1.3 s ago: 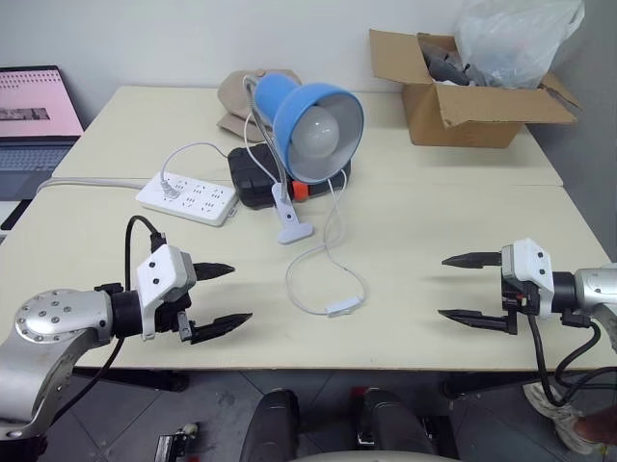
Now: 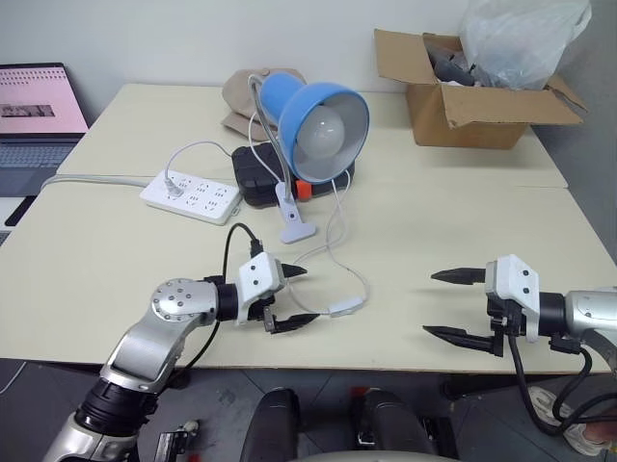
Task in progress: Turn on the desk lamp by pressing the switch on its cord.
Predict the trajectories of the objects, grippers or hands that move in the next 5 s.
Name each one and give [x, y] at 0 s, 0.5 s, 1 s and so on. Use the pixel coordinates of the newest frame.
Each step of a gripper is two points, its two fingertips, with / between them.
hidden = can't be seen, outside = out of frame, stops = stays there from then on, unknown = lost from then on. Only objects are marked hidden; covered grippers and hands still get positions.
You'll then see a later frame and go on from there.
white inline cord switch: [346, 307] [348, 306] [348, 304] [347, 298] [341, 293] [336, 290] [334, 289] [334, 292] [336, 291] stops
left gripper: [308, 271]/[321, 314] [329, 277]/[339, 320] [338, 282]/[346, 317] [341, 289]/[345, 308] [337, 291]/[339, 303] [333, 289]/[334, 300] [331, 288]/[332, 299] [331, 290]/[332, 301] [332, 289]/[333, 300] stops
right gripper: [431, 276]/[422, 326] [431, 277]/[421, 327] [428, 275]/[417, 326] [420, 270]/[409, 321] [393, 263]/[382, 312] [350, 267]/[344, 312] [335, 273]/[332, 307] [335, 283]/[335, 303] [331, 280]/[331, 302] [336, 262]/[333, 300] [339, 266]/[336, 306]

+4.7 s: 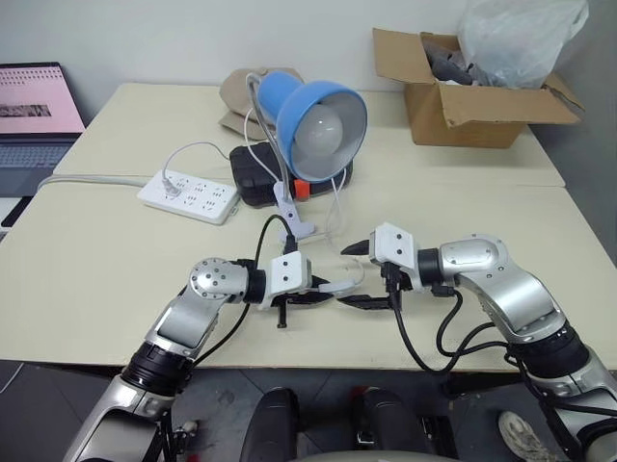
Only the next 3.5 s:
white inline cord switch: [336, 287] [337, 287] [337, 288] [338, 289] [336, 286] [337, 269] stops
left gripper: [333, 284]/[335, 295] [333, 284]/[335, 296] [334, 285]/[335, 296] [334, 286]/[335, 298] [332, 284]/[334, 295] [333, 265]/[336, 276] [323, 256]/[330, 286] [284, 244]/[299, 283]
right gripper: [340, 253]/[336, 299] [339, 270]/[337, 303] [339, 280]/[338, 295] [339, 281]/[338, 300] [348, 263]/[346, 304] [397, 260]/[388, 306] [404, 262]/[393, 309] [412, 257]/[402, 305]

